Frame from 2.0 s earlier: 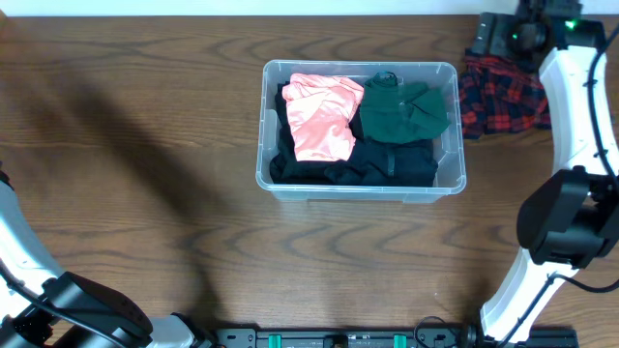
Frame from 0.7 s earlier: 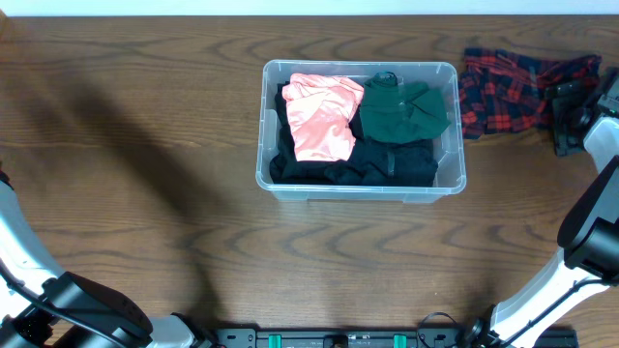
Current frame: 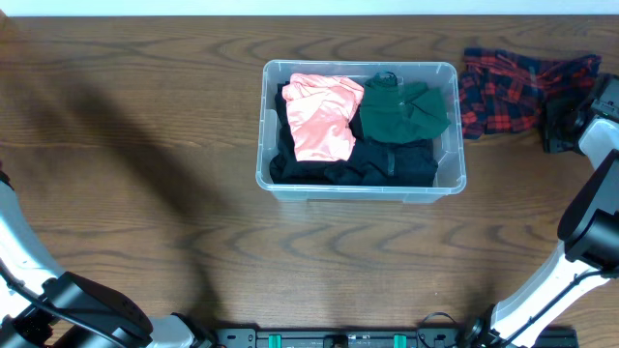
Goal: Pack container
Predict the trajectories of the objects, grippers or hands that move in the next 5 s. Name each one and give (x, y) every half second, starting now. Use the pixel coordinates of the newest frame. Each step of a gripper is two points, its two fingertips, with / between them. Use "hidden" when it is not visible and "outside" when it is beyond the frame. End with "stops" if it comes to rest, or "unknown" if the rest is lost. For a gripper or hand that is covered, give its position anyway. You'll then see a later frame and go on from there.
red and navy plaid shirt: (524, 91) (524, 90) (524, 89) (542, 91) (541, 55) (475, 34) (386, 29) (354, 32) (352, 40) (347, 41) (354, 57)
robot's right gripper: (544, 108)/(546, 135) (546, 113)/(546, 123) (549, 111)/(549, 111) (582, 78)/(582, 78) (582, 26)/(582, 26) outside outside outside outside outside (361, 34)/(361, 34)

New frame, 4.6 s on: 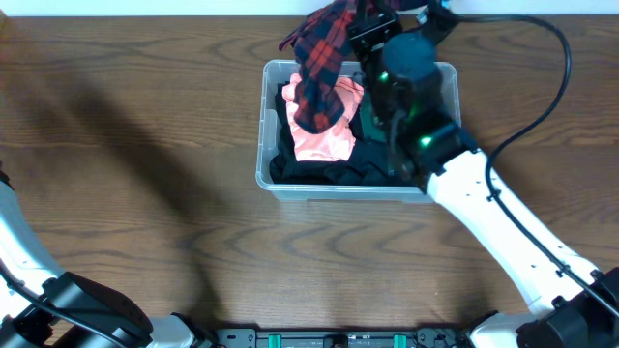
red and navy plaid shirt: (346, 41) (355, 59) (363, 77) (371, 96) (371, 100) (371, 104) (371, 109) (371, 113) (371, 115) stops
robot's right gripper: outside (362, 39)/(362, 39) (367, 54)/(367, 54) (370, 65)/(370, 65) (363, 76)/(363, 76) (363, 89)/(363, 89) (360, 84)/(360, 85) (361, 62)/(361, 107) (386, 39)/(378, 87) (408, 22)/(415, 74) (420, 34)/(466, 75)

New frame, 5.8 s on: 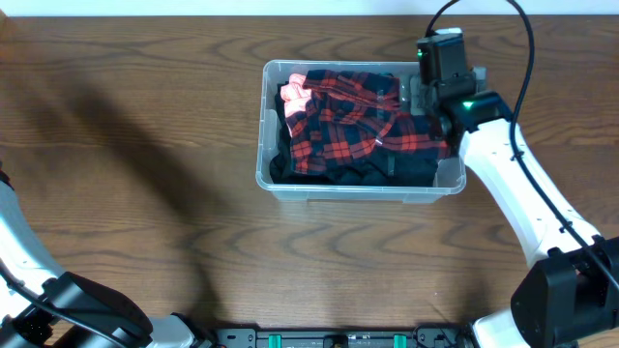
robot's right gripper: (416, 84)/(460, 81) (457, 89)/(457, 89) (426, 115)/(426, 115) (422, 102)/(423, 102) (407, 36)/(409, 36) (362, 134)/(363, 134) (359, 134)/(360, 134) (414, 64)/(415, 63) (433, 105)/(435, 105) (434, 73)/(436, 73) (433, 27)/(484, 20)

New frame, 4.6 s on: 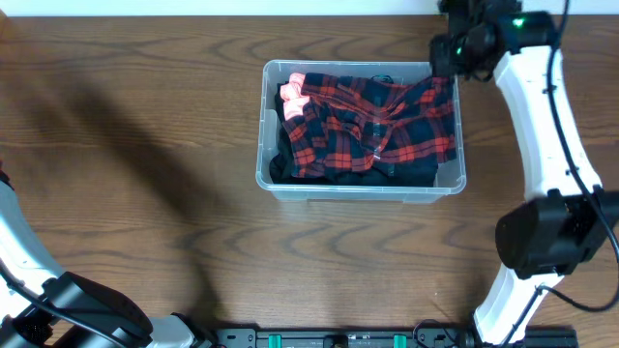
robot's right gripper: (436, 57)/(439, 57) (459, 17)/(519, 12) (603, 64)/outside (581, 155)/outside (555, 166)/outside (560, 138)/outside (537, 140)/outside (512, 136)/(591, 128) (487, 164)/(558, 156) (480, 180)/(550, 175) (477, 181)/(540, 180)

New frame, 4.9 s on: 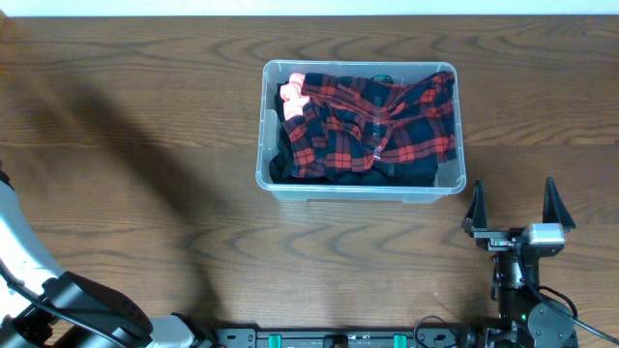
robot's left gripper: outside outside outside outside outside outside outside outside outside/(69, 169) (60, 221)/(132, 199) (108, 192)/(166, 177)
robot's right gripper: (480, 180)/(546, 179) (462, 190)/(518, 189) stops

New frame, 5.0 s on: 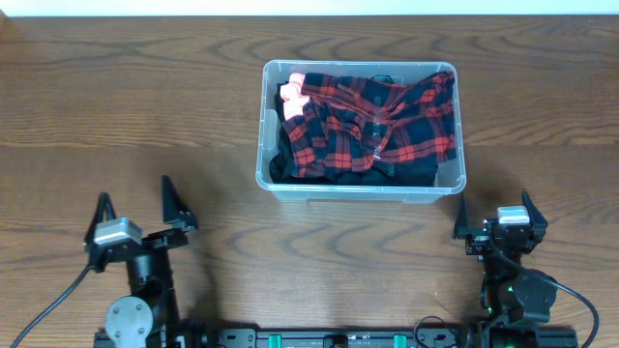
robot's left gripper: (108, 192)/(166, 177) (128, 188)/(183, 178) (139, 191)/(188, 180) (151, 201)/(198, 188) (151, 200)/(201, 191) stops

